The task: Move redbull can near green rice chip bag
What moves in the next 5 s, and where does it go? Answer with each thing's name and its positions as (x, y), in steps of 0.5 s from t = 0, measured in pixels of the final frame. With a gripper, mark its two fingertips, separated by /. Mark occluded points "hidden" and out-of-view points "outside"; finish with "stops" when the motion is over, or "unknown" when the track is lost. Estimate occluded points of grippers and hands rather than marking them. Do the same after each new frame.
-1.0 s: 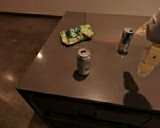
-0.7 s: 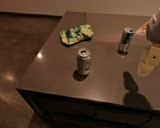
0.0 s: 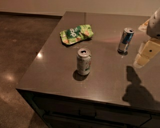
redbull can: (126, 40) (126, 40) (126, 40) (126, 40) (126, 40) (126, 40) (124, 40) (119, 38) (109, 35) (101, 33) (96, 32)
robot gripper: (136, 66)/(139, 29) (131, 59)/(139, 27) (126, 53)/(139, 26) (124, 49)/(137, 27) (121, 46)/(136, 27) (120, 42)/(133, 29) (119, 39)/(127, 31) (115, 35)/(120, 30) (106, 32)/(111, 26) (98, 30)/(103, 25) (93, 30)/(98, 24)

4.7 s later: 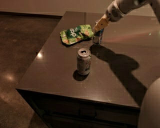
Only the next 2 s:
redbull can: (99, 32) (95, 32) (91, 32) (91, 33) (90, 34)
robot gripper: (96, 30)/(100, 24) (92, 30)/(97, 24) (88, 30)/(93, 24) (85, 32)/(93, 23) (82, 34)/(94, 22)

